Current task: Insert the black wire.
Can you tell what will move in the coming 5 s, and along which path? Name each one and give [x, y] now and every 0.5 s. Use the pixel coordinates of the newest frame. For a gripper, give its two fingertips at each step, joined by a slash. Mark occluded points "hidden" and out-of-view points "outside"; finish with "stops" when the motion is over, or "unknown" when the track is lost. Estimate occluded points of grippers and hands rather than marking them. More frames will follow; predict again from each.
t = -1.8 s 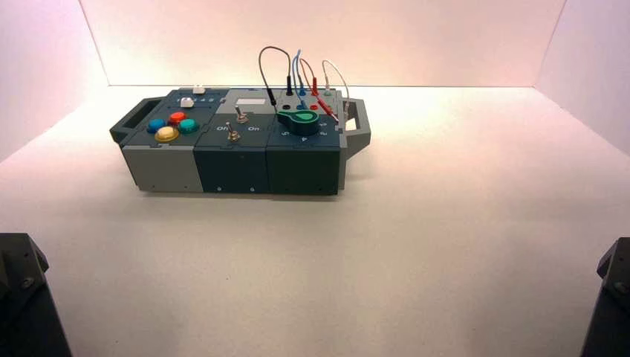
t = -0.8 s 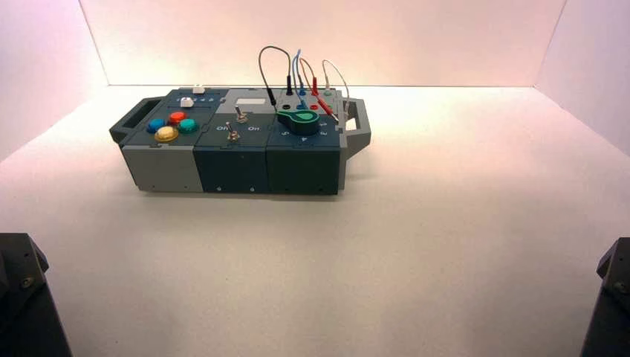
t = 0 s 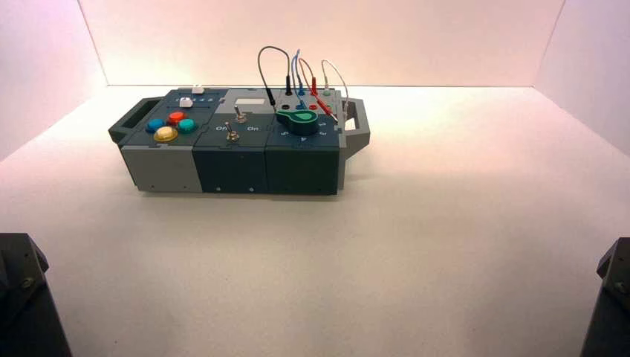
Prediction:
robot's right gripper: outside outside [292, 22]/outside [277, 31]/[326, 4] [268, 49]/[314, 20] [255, 69]/[296, 39] [251, 86]/[291, 56] [247, 91]/[283, 62] [254, 92]/[280, 68] [268, 86]/[269, 85] [272, 82]/[273, 81]

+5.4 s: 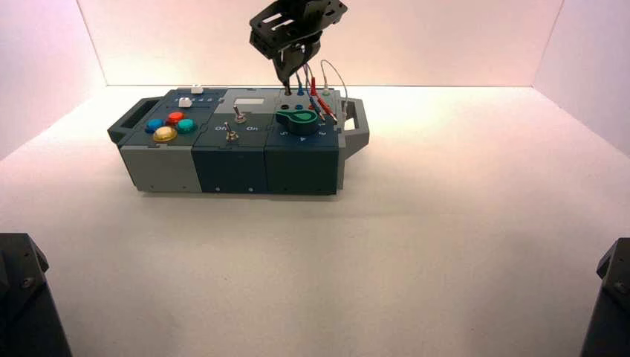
robot's right gripper: [285, 68]/[287, 67] [282, 67]/[283, 66] [282, 73]/[283, 73] [283, 83]/[284, 82] [284, 90]/[285, 89] [285, 96]/[286, 95] [281, 106]/[304, 91] [274, 95]/[300, 78] [253, 78]/[283, 62] [279, 80]/[307, 63] [314, 53]/[342, 37]

